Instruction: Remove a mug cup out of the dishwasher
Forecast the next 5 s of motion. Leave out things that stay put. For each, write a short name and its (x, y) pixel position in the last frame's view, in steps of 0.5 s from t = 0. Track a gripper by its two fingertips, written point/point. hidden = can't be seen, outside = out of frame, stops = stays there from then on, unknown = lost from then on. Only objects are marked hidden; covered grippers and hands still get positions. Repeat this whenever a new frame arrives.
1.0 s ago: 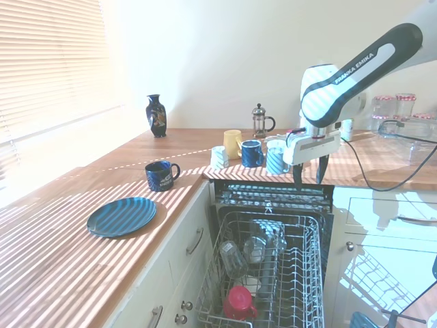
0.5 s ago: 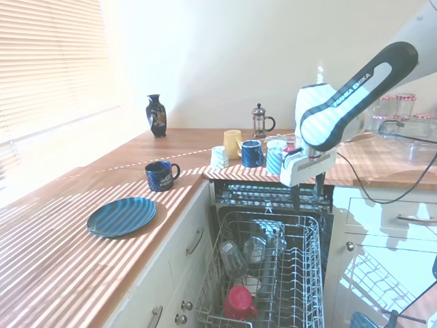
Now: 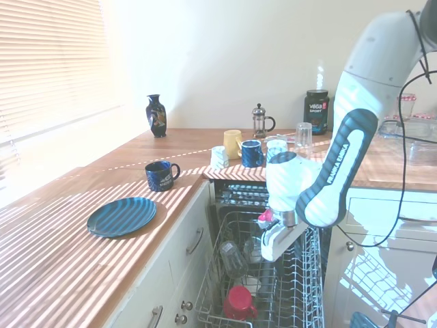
red mug: (240, 303) (240, 303) (240, 303) (240, 303) (240, 303) (240, 303) (238, 303) (236, 302) (246, 267) (264, 219) (287, 174)
gripper: (297, 257)/(282, 274) (273, 290)/(261, 311) (264, 298)/(254, 320) (260, 300)/(251, 322) (255, 302)/(248, 324) (252, 303)/(247, 316) (250, 306)/(248, 310) (248, 306)/(248, 307) (252, 278)/(252, 279) (274, 218)/(274, 218) (304, 174)/(304, 175)

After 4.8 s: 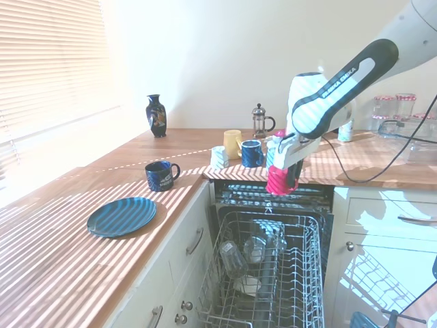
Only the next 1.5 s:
red mug: (281, 179) (296, 166) (305, 161) (304, 161)
gripper: (293, 184)/(293, 184) (316, 166)/(316, 166) (315, 167)/(314, 167) (313, 166)/(312, 166)

